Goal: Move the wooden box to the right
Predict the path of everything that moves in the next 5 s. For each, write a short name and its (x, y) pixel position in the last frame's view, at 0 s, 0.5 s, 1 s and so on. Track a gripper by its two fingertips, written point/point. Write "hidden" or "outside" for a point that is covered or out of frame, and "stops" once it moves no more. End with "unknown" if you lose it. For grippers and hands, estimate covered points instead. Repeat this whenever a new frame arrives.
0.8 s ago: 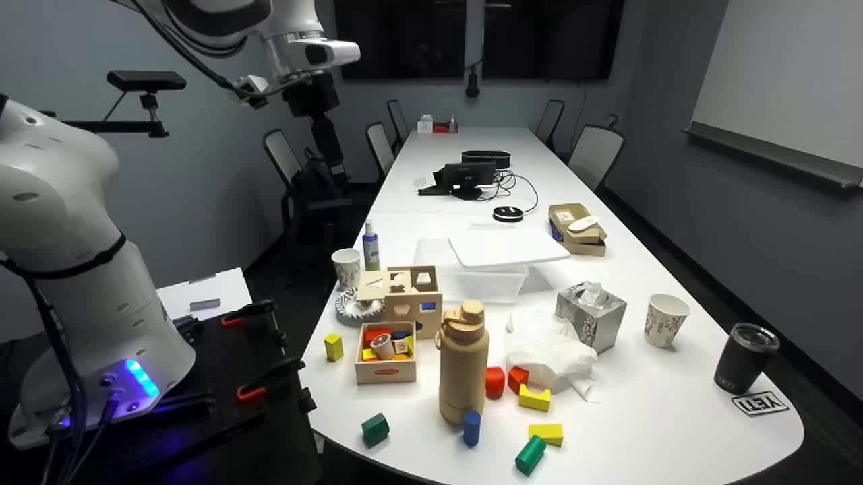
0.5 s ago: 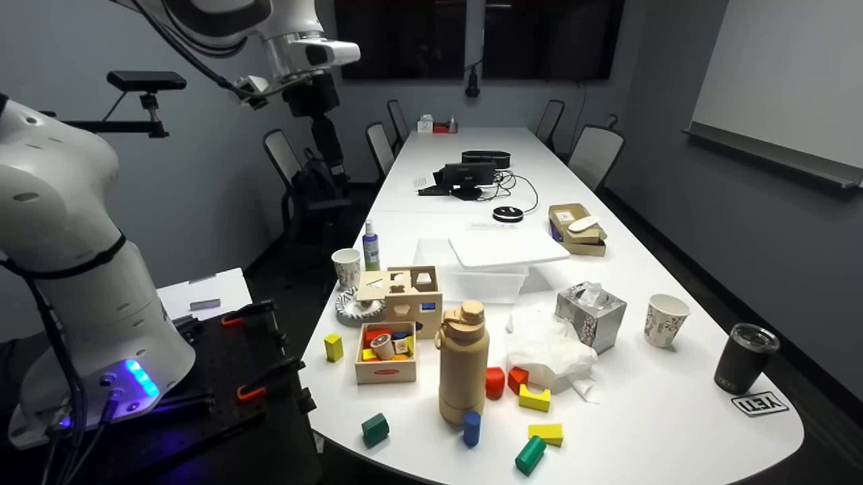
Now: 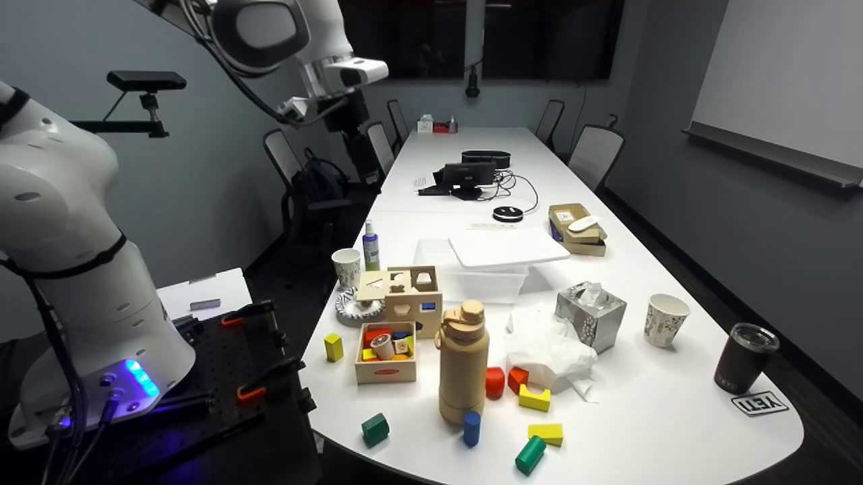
wooden shape sorter box: (407, 300) (407, 300) (407, 300) (407, 301) (409, 303) (409, 298) (412, 291) (426, 284) (436, 285) (453, 289) (465, 301)
gripper: (377, 193)/(368, 181) (408, 245)/(401, 228) (434, 292)/(428, 271) (433, 305)/(427, 286) (437, 321)/(435, 312) (436, 312)/(435, 309) (438, 296)/(437, 293) (453, 288)/(452, 285) (463, 293)/(462, 290) (481, 297)/(481, 294) (491, 311)/(491, 307)

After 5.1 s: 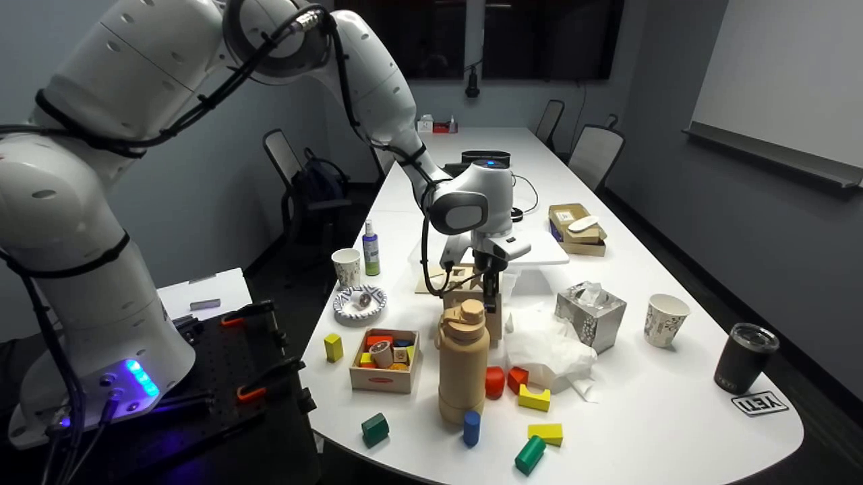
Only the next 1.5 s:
gripper: (492, 312)/(492, 308) (495, 309)/(495, 300) (492, 295)/(492, 276) (461, 260)/(461, 243)

